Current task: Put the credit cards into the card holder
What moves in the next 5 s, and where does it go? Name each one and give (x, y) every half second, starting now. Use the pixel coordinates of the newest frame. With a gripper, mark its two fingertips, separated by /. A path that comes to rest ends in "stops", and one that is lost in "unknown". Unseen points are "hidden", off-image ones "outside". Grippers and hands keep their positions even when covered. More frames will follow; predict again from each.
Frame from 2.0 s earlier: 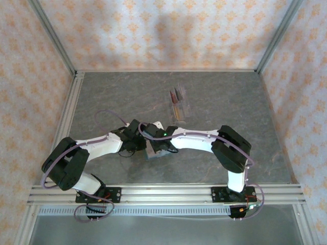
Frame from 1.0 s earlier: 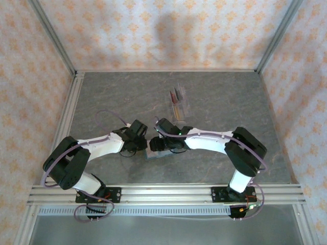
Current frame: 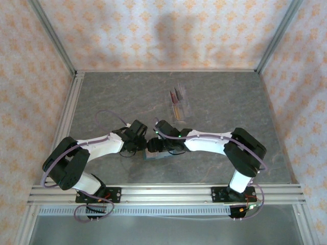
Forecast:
orange credit card: (176, 112) (176, 112) hidden hidden hidden hidden hidden hidden (162, 138) (160, 142) (158, 142)
robot's left gripper: (142, 146)/(144, 145) (138, 147)/(141, 146) (133, 147)/(139, 144) (141, 145)/(148, 144) stops
robot's right gripper: (150, 148)/(158, 146) (144, 148)/(152, 147) (143, 145)/(153, 144) (166, 116)/(174, 116) (169, 111)/(175, 110) (173, 111)/(177, 110) (175, 109)/(175, 109) (176, 105)/(176, 105) (166, 135)/(166, 135) (161, 141)/(161, 141) (160, 141)/(160, 141)

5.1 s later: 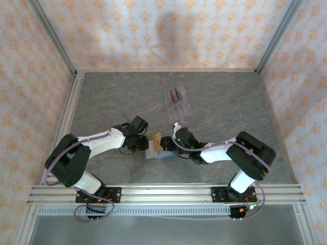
orange credit card: (157, 141) (157, 144) (157, 147) (156, 148) (152, 148) (150, 149) stops
robot's right gripper: (160, 141)/(160, 141) (161, 143)/(161, 143) (161, 146)/(161, 146) (160, 148)/(160, 148) (156, 148)/(156, 148) (154, 148)/(154, 148) (154, 148)/(154, 148) (152, 149)/(153, 149) (150, 149)/(153, 149) (156, 143)/(164, 143) (158, 138)/(167, 136)

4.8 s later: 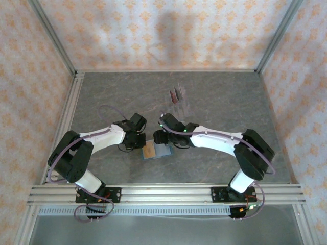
robot's left gripper: (141, 145)/(141, 145) (141, 145)/(141, 145) (141, 145)/(141, 145) (141, 145)/(141, 145) (141, 145)/(141, 145) (141, 145)/(141, 145) (141, 146)/(141, 146) (139, 145)/(139, 145) (135, 144)/(135, 143) (124, 140)/(128, 139) (132, 145)/(138, 143)
robot's right gripper: (157, 138)/(166, 136) (158, 137)/(167, 136) (158, 142)/(165, 140) (156, 141)/(163, 139) (156, 141)/(161, 140) (153, 142)/(157, 141) (146, 142)/(151, 141) (143, 142)/(148, 141) (139, 148)/(145, 147) (138, 147)/(146, 146) (148, 142)/(153, 141)

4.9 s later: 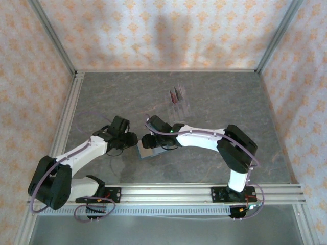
pale pink credit card: (180, 92) (180, 92) (180, 92) hidden hidden hidden hidden hidden (168, 124) (159, 134) (154, 140)
robot's left gripper: (129, 143)/(135, 141) (137, 145)/(143, 144) (140, 144)/(146, 143) stops
robot's right gripper: (145, 143)/(151, 142) (158, 145)/(162, 144) (162, 145)/(168, 144) (168, 102)/(176, 102) (173, 90)/(181, 89) (178, 89)/(182, 89) (181, 90)/(181, 90) (181, 85)/(181, 85) (170, 123)/(170, 123) (160, 140)/(160, 140) (157, 140)/(157, 140)

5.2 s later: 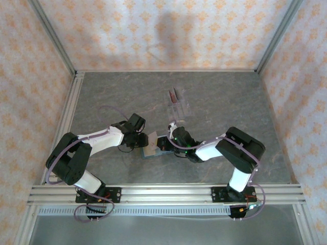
pale pink credit card: (153, 141) (152, 144) (151, 145) (150, 145) stops
robot's left gripper: (140, 144)/(146, 143) (140, 144)/(146, 143) (141, 144)/(146, 143) (141, 141)/(144, 141) (139, 143)/(139, 143) (138, 145)/(138, 145) (138, 145)/(138, 145) (138, 142)/(138, 142) (142, 143)/(142, 143) stops
robot's right gripper: (157, 141)/(157, 141) (155, 145)/(155, 145) (155, 146)/(155, 146) (154, 146)/(154, 146) (152, 146)/(152, 146) (151, 146)/(151, 146) (150, 147)/(150, 147) (150, 147)/(150, 147) (150, 147)/(150, 147) (149, 146)/(151, 147) (151, 145)/(156, 145)

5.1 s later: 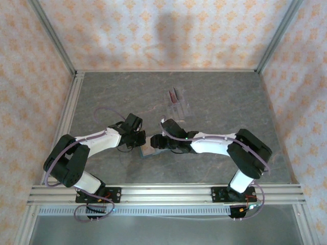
robot's left gripper: (143, 142)/(143, 142) (143, 142)/(143, 142) (143, 142)/(143, 142) (143, 142)/(143, 142) (143, 142)/(143, 142) (143, 142)/(143, 142) (143, 142)/(143, 142) (141, 143)/(141, 143) (137, 141)/(139, 141) (136, 143)/(141, 142) (136, 144)/(141, 144)
robot's right gripper: (152, 142)/(157, 142) (155, 136)/(162, 135) (158, 140)/(164, 138) (160, 140)/(162, 139) (160, 139)/(160, 139) (154, 139)/(154, 139) (147, 142)/(151, 142) (144, 146)/(150, 146) (144, 145)/(150, 145) (149, 136)/(155, 136) (155, 138)/(157, 138)

